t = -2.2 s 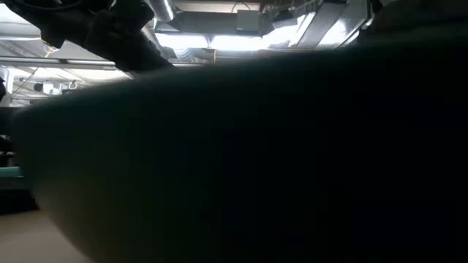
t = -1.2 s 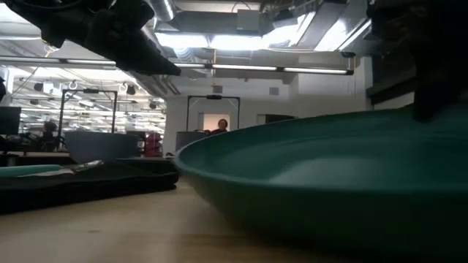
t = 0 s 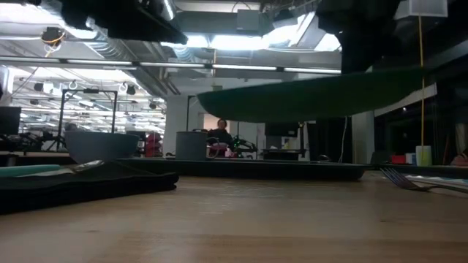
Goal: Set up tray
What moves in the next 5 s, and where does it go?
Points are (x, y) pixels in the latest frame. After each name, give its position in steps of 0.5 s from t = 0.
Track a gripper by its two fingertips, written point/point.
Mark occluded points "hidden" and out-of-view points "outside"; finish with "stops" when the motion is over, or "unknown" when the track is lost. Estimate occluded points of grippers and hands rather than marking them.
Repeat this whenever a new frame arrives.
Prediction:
green plate: (313, 95) (298, 85) (290, 72) (287, 68) (285, 64) (275, 68) (264, 72) (254, 82) (228, 124) (212, 144) (205, 140)
robot's left gripper: (186, 42)/(178, 42) (193, 38)/(177, 45) (207, 59)/(189, 69) (204, 80)/(189, 88) (199, 81)/(189, 86) (195, 82)/(195, 83) (189, 85)/(188, 85) (178, 96)/(177, 97) (170, 125)/(170, 125) (160, 148)/(160, 149) (161, 143)/(161, 143)
robot's right gripper: (345, 88)/(346, 88) (331, 91)/(332, 91) (323, 88)/(324, 88) (317, 84)/(318, 85) (318, 84)/(318, 85) (316, 84)/(318, 85) (305, 70)/(306, 71) (301, 69)/(303, 70) (301, 65)/(301, 65) (285, 84)/(285, 84) (278, 94)/(278, 94)

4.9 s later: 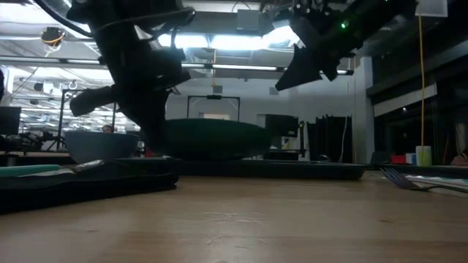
green plate: (207, 140) (200, 144) (198, 148) (196, 152) (194, 156) stops
robot's left gripper: (164, 141)/(164, 141) (155, 146)/(155, 146) (148, 149)/(147, 150) (150, 149)/(144, 151) (149, 147)/(142, 150) (154, 113)/(148, 115) (140, 98)/(137, 100) (121, 110)/(120, 111) (116, 115)/(117, 116) (101, 130)/(101, 132) (106, 131)/(105, 133)

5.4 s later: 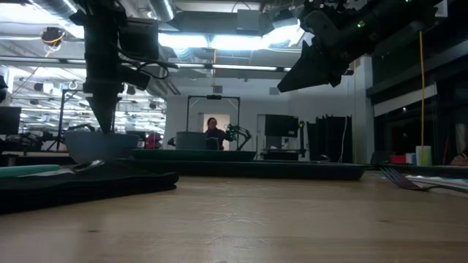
blue bowl: (102, 147) (102, 147) (102, 147) (102, 147) (100, 143) (112, 120) (121, 105) (138, 106) (167, 107) (190, 125) (197, 134)
robot's left gripper: (108, 131)/(108, 132) (108, 131)/(108, 133) (108, 140)/(107, 142) (108, 139)/(107, 141) (100, 139)/(100, 139) (112, 112)/(112, 112) (120, 91)/(120, 91) (132, 93)/(132, 93) (150, 96)/(150, 96) (180, 111)/(180, 111) (188, 124)/(188, 124)
robot's right gripper: (279, 91)/(280, 92) (279, 91)/(280, 92) (279, 91)/(280, 92) (279, 91)/(280, 92) (279, 91)/(280, 92) (279, 91)/(280, 92) (279, 91)/(280, 92) (279, 91)/(280, 92) (284, 93)/(284, 93) (283, 96)/(284, 96) (285, 104)/(286, 104)

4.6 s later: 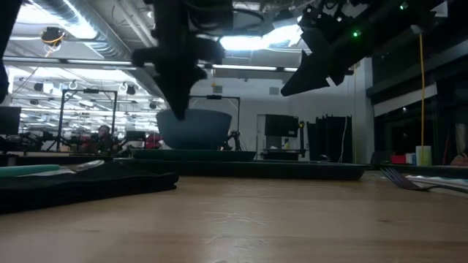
blue bowl: (194, 129) (198, 135) (198, 140) stops
robot's left gripper: (182, 118)/(182, 118) (188, 125)/(188, 125) (187, 130)/(187, 130) (188, 130)/(186, 130) (195, 114)/(192, 115) (195, 68)/(194, 68) (170, 71)/(170, 71) (143, 67)/(143, 67) (136, 62)/(135, 62) (121, 57)/(121, 57) (18, 57)/(17, 57)
robot's right gripper: (282, 96)/(283, 96) (284, 102)/(285, 102) (283, 101)/(284, 101) (283, 101)/(284, 101) (282, 101)/(283, 101) (281, 101)/(282, 101) (281, 101)/(281, 101) (280, 100)/(281, 100) (273, 87)/(273, 87) (274, 89)/(275, 89) (275, 91)/(276, 91)

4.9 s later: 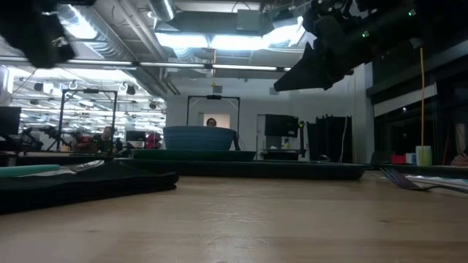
black cloth napkin: (73, 186) (73, 186) (73, 186) (73, 186) (73, 186) (73, 186) (70, 186) (66, 185) (63, 185) (74, 187) (77, 179)
robot's left gripper: (51, 65)/(51, 65) outside outside outside outside outside outside outside outside outside outside

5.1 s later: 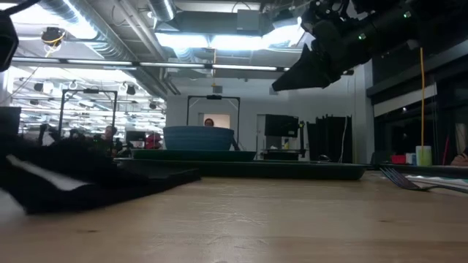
black cloth napkin: (77, 177) (123, 130) (175, 115) (230, 96) (259, 89) (267, 82) (256, 85) (264, 84) (264, 85) (265, 85) (272, 85)
robot's left gripper: outside (75, 99)/(76, 98) (157, 63)/(157, 62) (219, 31)/(220, 30) (246, 28)/(247, 28) (257, 16)/(257, 15) (258, 10)/(258, 9) (260, 8)/(260, 7) (262, 4)/(262, 3) (262, 4)/(263, 3) (261, 8)/outside
robot's right gripper: (273, 90)/(273, 90) (271, 45)/(271, 45) (285, 3)/(284, 5) outside outside outside (286, 22)/(277, 12) (287, 27)/(280, 14) (292, 41)/(282, 28) (291, 40)/(284, 33) (291, 38)/(289, 37)

